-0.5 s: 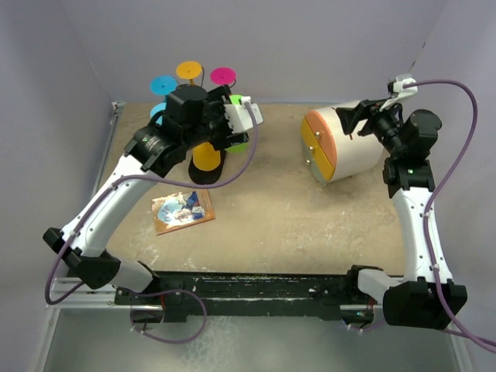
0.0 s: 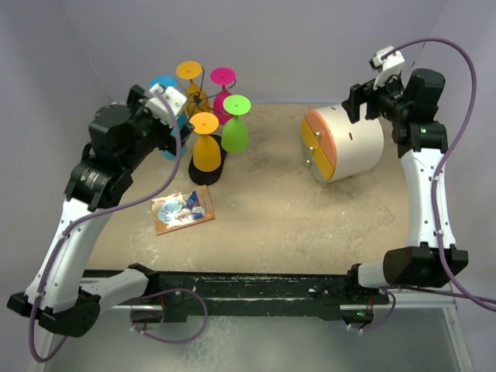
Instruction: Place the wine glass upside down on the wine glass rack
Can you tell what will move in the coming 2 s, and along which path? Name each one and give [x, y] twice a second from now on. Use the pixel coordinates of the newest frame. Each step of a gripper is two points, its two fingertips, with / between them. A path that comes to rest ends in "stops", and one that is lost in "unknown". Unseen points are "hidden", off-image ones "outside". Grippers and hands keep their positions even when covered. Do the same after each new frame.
robot's left gripper: [155, 103]/[187, 125] [118, 131]/[155, 139] [115, 129]/[152, 137] [115, 134]/[153, 143] [106, 143]/[145, 149]
robot's right gripper: [344, 102]/[370, 90] [350, 111]/[381, 101] [355, 129]/[390, 119] [356, 143]/[392, 132] [355, 151]/[391, 140]

